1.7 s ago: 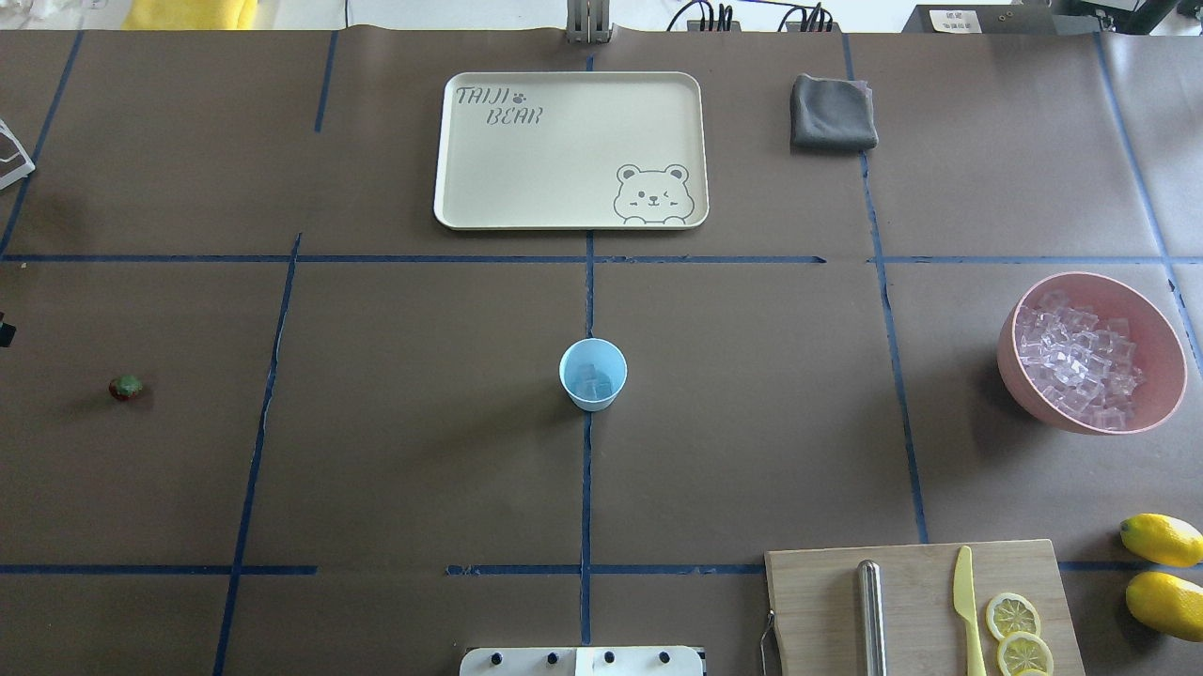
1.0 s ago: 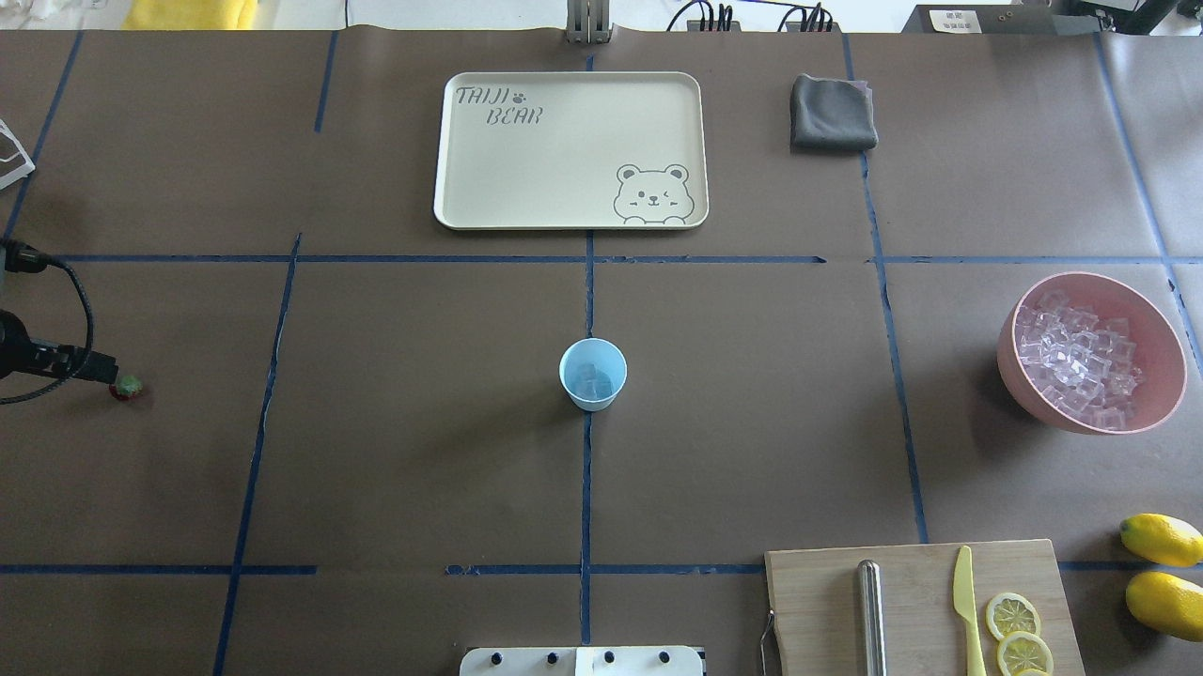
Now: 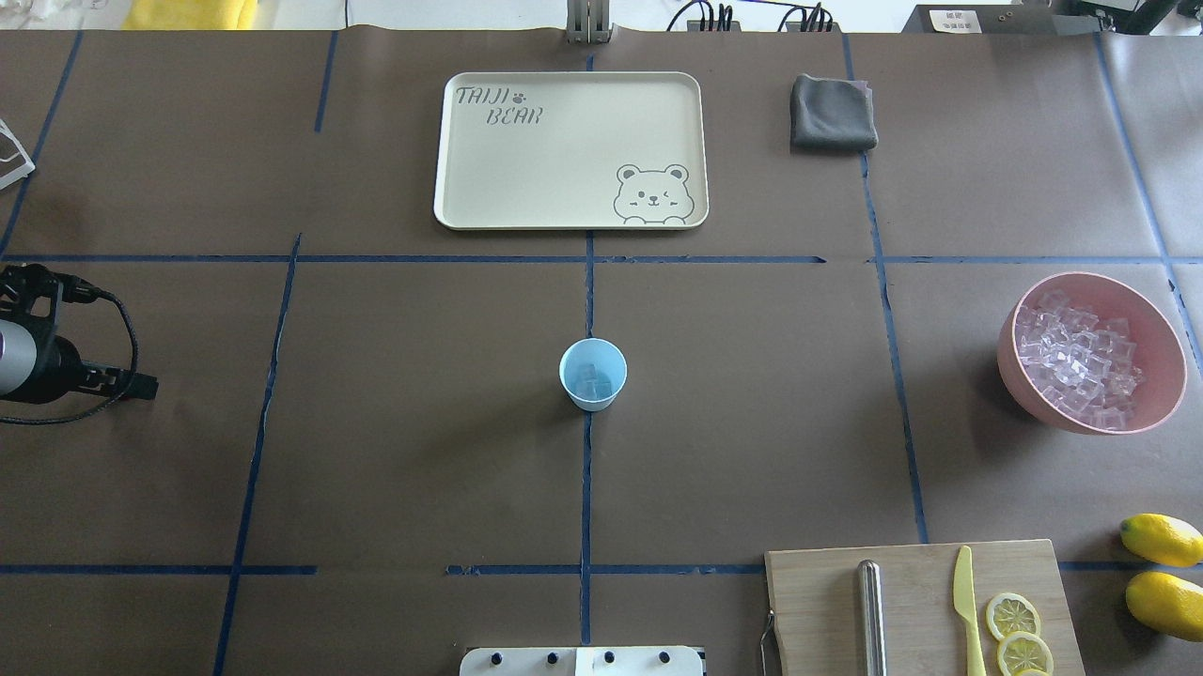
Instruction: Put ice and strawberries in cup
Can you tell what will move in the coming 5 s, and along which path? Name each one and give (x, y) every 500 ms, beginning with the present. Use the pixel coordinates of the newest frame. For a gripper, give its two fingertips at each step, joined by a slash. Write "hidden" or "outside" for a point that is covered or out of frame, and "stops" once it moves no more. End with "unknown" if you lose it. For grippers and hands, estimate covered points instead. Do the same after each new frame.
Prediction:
red strawberry: hidden hidden hidden hidden hidden hidden hidden hidden hidden (557, 331) (594, 341)
robot's left gripper: (91, 376)/(157, 389) (96, 376)/(159, 387) (124, 390)/(149, 394) (128, 394)/(151, 398) (106, 369)/(132, 371) (134, 337)/(166, 340) (301, 321)/(332, 326) (406, 340)/(437, 343) (472, 340)/(503, 342) (535, 333)/(566, 334) (566, 345)/(596, 346)

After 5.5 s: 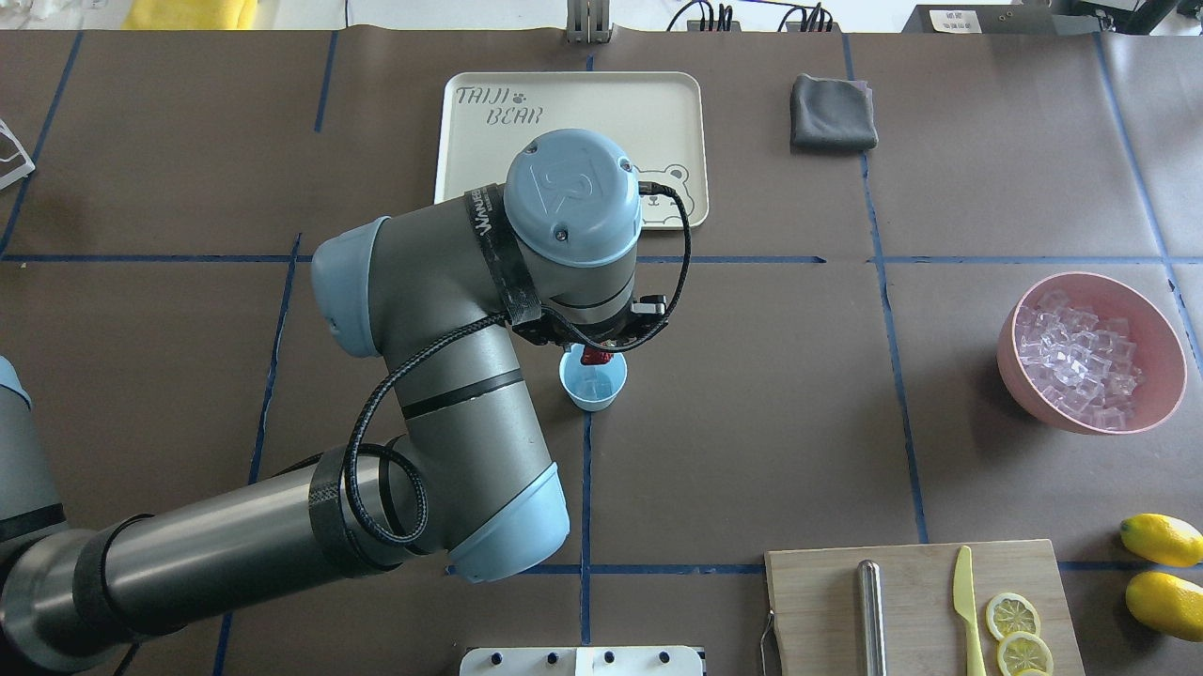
red strawberry: (596, 353) (601, 375) stops
robot's left gripper: (568, 342)/(623, 340) (557, 339)/(639, 336) (538, 328)/(620, 331) (392, 282)/(476, 296) (179, 196)/(261, 219) outside/(15, 199) outside outside stops

